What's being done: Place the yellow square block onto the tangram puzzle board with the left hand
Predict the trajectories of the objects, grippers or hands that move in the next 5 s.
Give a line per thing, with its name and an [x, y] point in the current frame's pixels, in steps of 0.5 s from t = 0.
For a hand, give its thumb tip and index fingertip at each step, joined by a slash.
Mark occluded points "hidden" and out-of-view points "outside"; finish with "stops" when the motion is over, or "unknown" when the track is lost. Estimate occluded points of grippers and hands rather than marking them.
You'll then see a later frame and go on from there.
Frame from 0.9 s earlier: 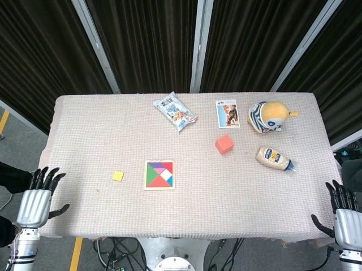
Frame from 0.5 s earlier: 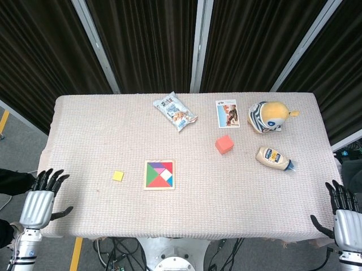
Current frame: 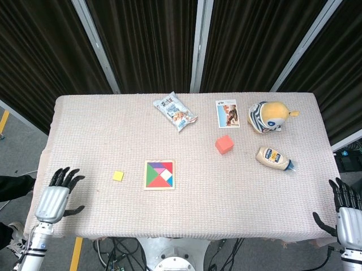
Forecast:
yellow square block: [118, 176] [118, 176] [118, 176] [118, 176] [118, 176] [119, 176] [127, 176] [153, 177] [165, 174] stops
left robot hand: [84, 206]/[85, 177] [105, 194]/[110, 166] [111, 186]/[115, 163] [117, 183]/[120, 166] [116, 182]/[119, 169] [117, 181]/[119, 171] [124, 180]/[127, 170] [149, 181]/[154, 171] [161, 178]/[168, 166] stops
human hand on the left: outside outside outside outside outside outside outside [3, 190]/[3, 194] [10, 179]/[11, 184] [18, 157]/[9, 152] [14, 153]/[8, 152]
human hand on the right: outside outside outside outside outside outside outside [1, 186]/[3, 186] [5, 177]/[10, 177] [6, 146]/[14, 150] [3, 151]/[11, 148]

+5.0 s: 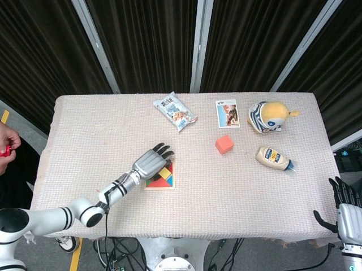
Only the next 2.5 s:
left robot hand: [161, 176]/[169, 166] [161, 176]/[170, 165] [161, 177]/[171, 165] [161, 177]/[171, 165] [161, 178]/[173, 166] [162, 179]/[180, 162]
human hand on the left: [14, 153]/[8, 152] [3, 193]/[0, 191] outside outside outside outside
human hand on the right: [3, 151]/[11, 148] [0, 172]/[1, 178] [0, 150]/[1, 157] [0, 139]/[2, 145] [0, 160]/[1, 167] [0, 171]/[2, 176]

